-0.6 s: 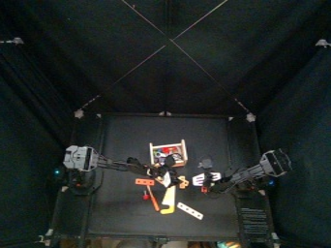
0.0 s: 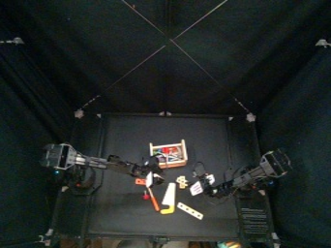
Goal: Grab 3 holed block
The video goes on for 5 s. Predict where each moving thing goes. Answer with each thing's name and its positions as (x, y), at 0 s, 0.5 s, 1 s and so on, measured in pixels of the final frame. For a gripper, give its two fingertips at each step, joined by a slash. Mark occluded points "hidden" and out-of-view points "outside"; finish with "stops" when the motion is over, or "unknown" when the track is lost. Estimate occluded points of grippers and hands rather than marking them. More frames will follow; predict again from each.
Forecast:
left gripper: (162, 182)/(164, 180) (151, 178)/(153, 175) (143, 175)/(144, 172) (142, 174)/(143, 172) stops
right gripper: (193, 187)/(202, 180) (190, 187)/(198, 178) (187, 187)/(195, 177) (184, 187)/(192, 177) (183, 187)/(190, 177) (182, 187)/(189, 177) (182, 187)/(188, 177) (182, 187)/(187, 177) (183, 187)/(185, 177) (183, 187)/(183, 178) (182, 187)/(182, 179)

